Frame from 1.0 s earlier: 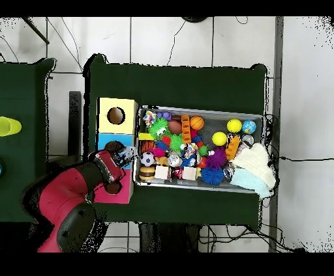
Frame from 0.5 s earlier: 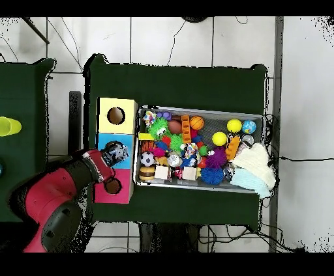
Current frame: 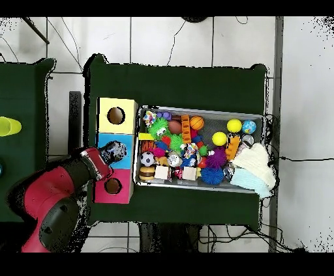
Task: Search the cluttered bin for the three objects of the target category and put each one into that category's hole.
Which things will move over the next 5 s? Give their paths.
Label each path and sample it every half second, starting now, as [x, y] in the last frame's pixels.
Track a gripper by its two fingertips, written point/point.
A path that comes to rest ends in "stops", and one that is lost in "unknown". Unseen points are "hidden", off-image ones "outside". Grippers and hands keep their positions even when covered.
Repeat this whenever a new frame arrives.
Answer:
crushed silver can: [115, 153] [118, 153] [121, 154] [124, 155] [124, 155] [124, 154] [124, 154] [123, 154] [122, 155] [121, 155] [118, 153]
gripper: [120, 147]/[124, 154] [123, 148]/[127, 155] [126, 149]/[130, 156] [130, 151]/[134, 157] [130, 150]/[134, 156] [130, 150]/[134, 156] [129, 149]/[133, 156] [128, 149]/[132, 155] [127, 150]/[131, 156] [127, 150]/[130, 156] [122, 147]/[128, 157]

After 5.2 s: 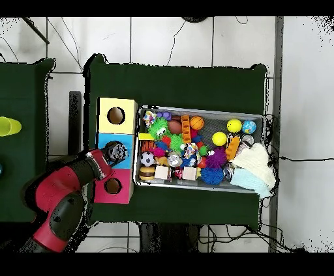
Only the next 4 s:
crushed silver can: [117, 153] [116, 151] [114, 150] [114, 144] [115, 142] hidden hidden hidden hidden
gripper: [121, 147]/[127, 156] [117, 147]/[123, 156] [114, 144]/[120, 154] [113, 138]/[120, 148] [115, 136]/[121, 146] [115, 136]/[122, 146] [124, 132]/[131, 142] [159, 122]/[164, 133] [169, 120]/[175, 130]

